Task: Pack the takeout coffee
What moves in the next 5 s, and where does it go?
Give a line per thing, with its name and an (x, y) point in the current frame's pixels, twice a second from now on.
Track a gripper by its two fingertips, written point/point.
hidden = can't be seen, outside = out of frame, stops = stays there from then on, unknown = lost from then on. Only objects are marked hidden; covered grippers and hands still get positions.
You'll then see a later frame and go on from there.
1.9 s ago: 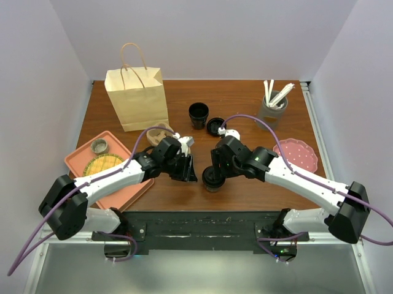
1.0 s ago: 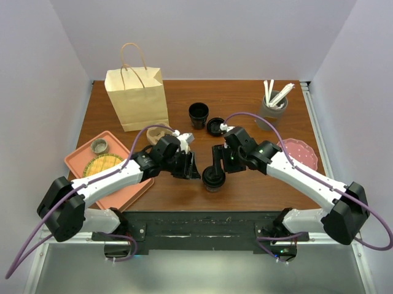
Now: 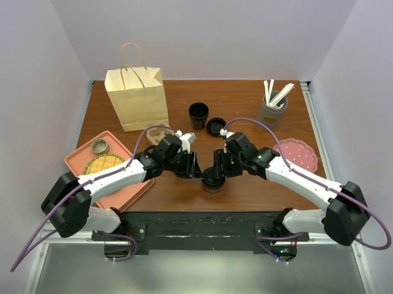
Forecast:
robot's right gripper: (213, 176)/(223, 175) (213, 176)/(222, 174) (209, 175)/(217, 173) (210, 175)/(218, 174) (212, 176)/(225, 174) (220, 174)/(229, 175) (218, 183)/(225, 184) (220, 183)/(222, 184) (222, 181)/(225, 182) (226, 172)/(230, 173) (224, 175)/(226, 176)

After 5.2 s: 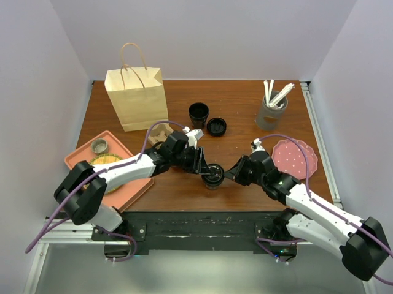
robot's left gripper: (203, 172)/(208, 173) (203, 171)/(208, 172) (205, 169)/(210, 171) (206, 168)/(211, 171) (206, 168)/(211, 171) (207, 168)/(212, 171) (208, 168)/(212, 170) (208, 168)/(213, 170) (208, 168)/(213, 170) (207, 167)/(212, 168) (203, 165)/(209, 165)
robot's right gripper: (224, 176)/(225, 176) (224, 175)/(225, 176) (230, 163)/(234, 164) (226, 169)/(230, 171) (225, 169)/(227, 169) (227, 172)/(228, 172) (227, 171)/(228, 171) (228, 174)/(231, 175) (227, 177)/(228, 177) (227, 173)/(228, 173) (225, 166)/(229, 168)

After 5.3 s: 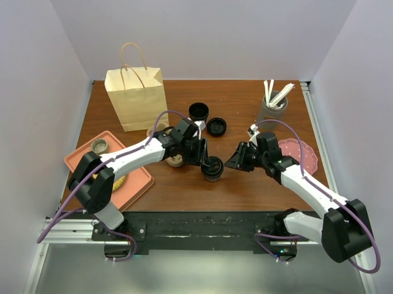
robot's right gripper: (225, 165)/(229, 166) (226, 166)/(230, 167) (227, 165)/(231, 166) (225, 173)/(229, 175) (219, 177)/(223, 179) (223, 177)/(225, 178) (227, 166)/(232, 168) (229, 164)/(232, 166) (228, 167)/(231, 169) (228, 168)/(230, 169) (228, 174)/(230, 175)

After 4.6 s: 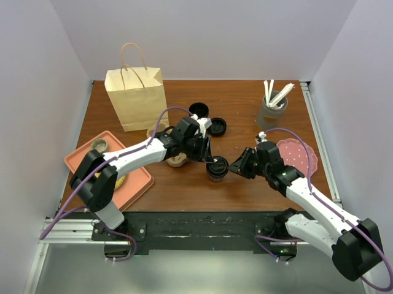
robot's left gripper: (205, 160)/(211, 162) (205, 161)/(211, 162) (205, 161)/(211, 162) (205, 161)/(211, 162) (206, 162)/(211, 163) (205, 158)/(210, 159) (206, 155)/(212, 156) (205, 141)/(216, 143) (170, 151)/(190, 156) (158, 161)/(178, 166) (156, 160)/(176, 165)
robot's right gripper: (228, 168)/(230, 170) (227, 174)/(229, 176) (224, 175)/(227, 176) (224, 175)/(226, 176) (226, 176)/(227, 176) (222, 172)/(223, 173) (226, 160)/(231, 162) (225, 155)/(236, 158) (217, 152)/(235, 152) (210, 159)/(229, 156) (211, 160)/(228, 157)

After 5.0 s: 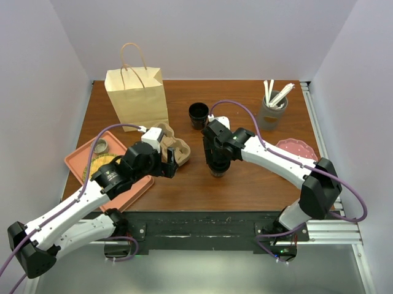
black lidded coffee cup: (219, 164) (218, 164) (220, 162) (244, 149) (260, 141) (264, 140) stops
robot's left gripper: (156, 160)/(176, 165) (156, 160)/(176, 165) (156, 160)/(176, 165) (156, 160)/(176, 165) (155, 158)/(176, 163) (154, 153)/(175, 157) (141, 106)/(163, 104) (101, 75)/(118, 68) (81, 80)/(94, 73) (98, 85)/(106, 82) (94, 79)/(105, 74)
robot's right gripper: (211, 160)/(228, 157) (210, 160)/(227, 157) (213, 157)/(229, 155) (238, 142)/(253, 144) (258, 131)/(274, 135) (257, 122)/(278, 128) (240, 107)/(262, 110) (226, 114)/(246, 115) (224, 117)/(243, 118) stops

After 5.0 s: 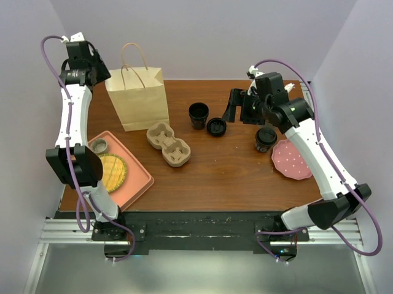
tan paper bag with handles: (139, 98) (138, 98) (135, 92) (131, 76) (195, 121) (209, 141) (210, 146) (211, 151) (216, 153) (221, 145) (227, 138)
robot's left gripper: (94, 78)/(105, 74) (101, 83)/(107, 81) (106, 71)/(106, 71) (110, 54)/(110, 54) (166, 87)/(166, 87) (187, 130)/(187, 130) (186, 140)/(187, 140) (185, 141)/(188, 140) (188, 138)/(193, 136) (187, 127)/(194, 126) (177, 123)/(187, 123)
robot's right gripper: (224, 118)/(243, 119) (223, 118)/(243, 119) (224, 117)/(243, 118) (227, 108)/(248, 110) (242, 110)/(264, 111) (253, 139)/(274, 140) (245, 148)/(264, 153) (242, 146)/(259, 150) (245, 155)/(250, 156) (252, 148)/(252, 148) (254, 143)/(254, 143)

